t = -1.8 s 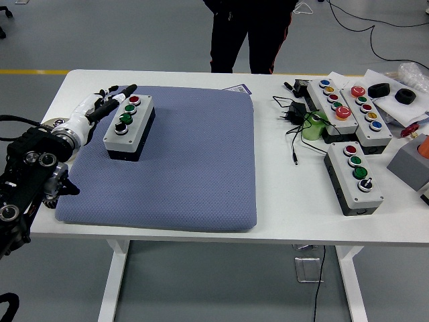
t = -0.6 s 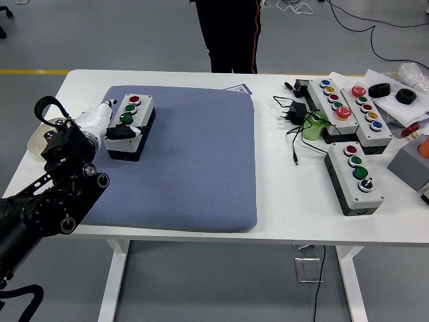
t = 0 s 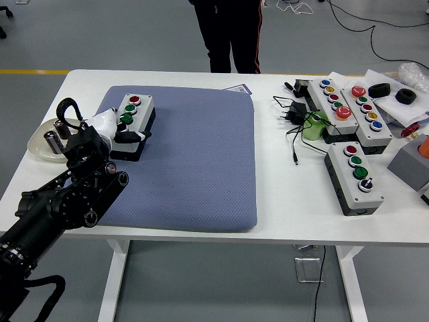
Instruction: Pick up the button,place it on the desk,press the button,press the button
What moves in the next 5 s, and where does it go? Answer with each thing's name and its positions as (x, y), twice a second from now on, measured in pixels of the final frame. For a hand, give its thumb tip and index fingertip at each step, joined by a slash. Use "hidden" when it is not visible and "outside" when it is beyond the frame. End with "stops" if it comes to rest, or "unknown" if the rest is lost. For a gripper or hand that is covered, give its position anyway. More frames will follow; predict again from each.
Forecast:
grey push-button control box: (130, 127) (129, 128) (128, 127) (128, 127) (126, 127) (129, 126) (135, 121) (155, 116) (184, 129) (181, 152) (178, 167)
white and black robot hand: (149, 134)/(117, 111) (149, 133)/(115, 113) (148, 132)/(113, 113) (144, 136)/(111, 114) (137, 139)/(110, 115) (138, 137)/(113, 113) (144, 131)/(119, 108) (161, 127)/(140, 100) (182, 143)/(180, 106) (176, 166)/(181, 129) (171, 181)/(180, 144)
human hand on the left: outside outside outside outside outside outside outside (219, 37)/(216, 41) (207, 34)/(208, 40) (200, 41)/(201, 47) (205, 44)/(205, 53)
human hand on the right: outside outside outside outside outside outside outside (294, 38)/(302, 47) (271, 69)/(280, 74) (283, 68)/(286, 74) (287, 62)/(286, 71)

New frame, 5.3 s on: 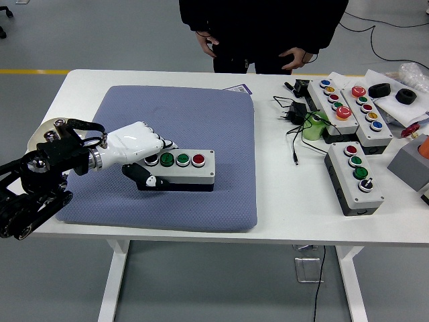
grey push-button control box: (174, 170) (166, 166) (165, 167) stops
white and black robot hand: (168, 183)/(177, 148) (160, 180)/(168, 144) (157, 168)/(171, 124) (158, 147)/(176, 111) (155, 132)/(175, 116) (157, 144)/(172, 141) (160, 154)/(174, 151) (161, 158)/(174, 155) (171, 150)/(186, 148) (177, 152)/(190, 150) (176, 151)/(188, 150)
human hand on the left: (218, 43)/(216, 56) (211, 41)/(210, 54) (213, 41)/(212, 52) (211, 36)/(213, 44) (209, 27)/(214, 35) outside outside outside outside outside outside
human hand on the right: (280, 55)/(282, 68) (284, 60)/(287, 67) (284, 60)/(286, 68) (293, 49)/(297, 57) (304, 35)/(310, 41) outside (280, 17)/(280, 23) stops

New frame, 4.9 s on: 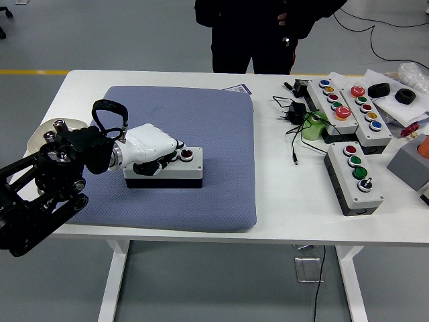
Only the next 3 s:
grey push-button control box: (163, 168) (161, 167) (161, 167) (161, 167) (153, 154) (136, 134) (122, 134)
white and black robot hand: (176, 154)/(187, 154) (175, 131)/(192, 129) (181, 103)/(186, 65) (135, 55)/(132, 29) (66, 14)/(81, 25) (44, 16)/(66, 31) (44, 16)/(65, 30)
human hand on the left: outside outside outside (160, 35)/(157, 43) (171, 38)/(170, 45) (159, 42)/(157, 47) (137, 37)/(136, 42)
human hand on the right: (279, 17)/(280, 23) (279, 19)/(281, 26) (276, 15)/(276, 29) (232, 73)/(238, 90) (173, 122)/(188, 149) (130, 105)/(159, 129) (113, 108)/(144, 126)

